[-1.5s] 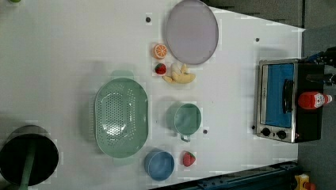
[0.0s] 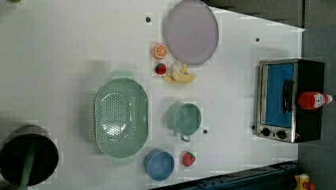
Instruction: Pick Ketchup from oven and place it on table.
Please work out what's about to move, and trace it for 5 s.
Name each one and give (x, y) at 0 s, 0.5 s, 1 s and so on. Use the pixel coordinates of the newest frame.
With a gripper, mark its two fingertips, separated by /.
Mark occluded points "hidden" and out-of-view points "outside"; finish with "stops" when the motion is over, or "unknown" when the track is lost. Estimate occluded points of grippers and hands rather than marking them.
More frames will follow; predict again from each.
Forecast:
red ketchup bottle: (313, 100) (313, 100) (312, 98) (314, 99) (311, 95) (305, 89) (299, 82) (263, 95) (235, 102) (221, 98) (220, 99)
black robot gripper: outside (325, 91)/(326, 113) (312, 88)/(311, 110) (309, 89)/(308, 109) (304, 85)/(305, 105) (296, 77)/(299, 98) (287, 69)/(292, 92) (251, 85)/(262, 103) (225, 95)/(236, 108) (216, 91)/(227, 106) (221, 90)/(232, 107)

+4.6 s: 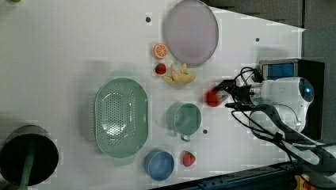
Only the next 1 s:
black robot gripper: (213, 90)/(225, 105) (226, 89)/(238, 107) (282, 68)/(291, 92)

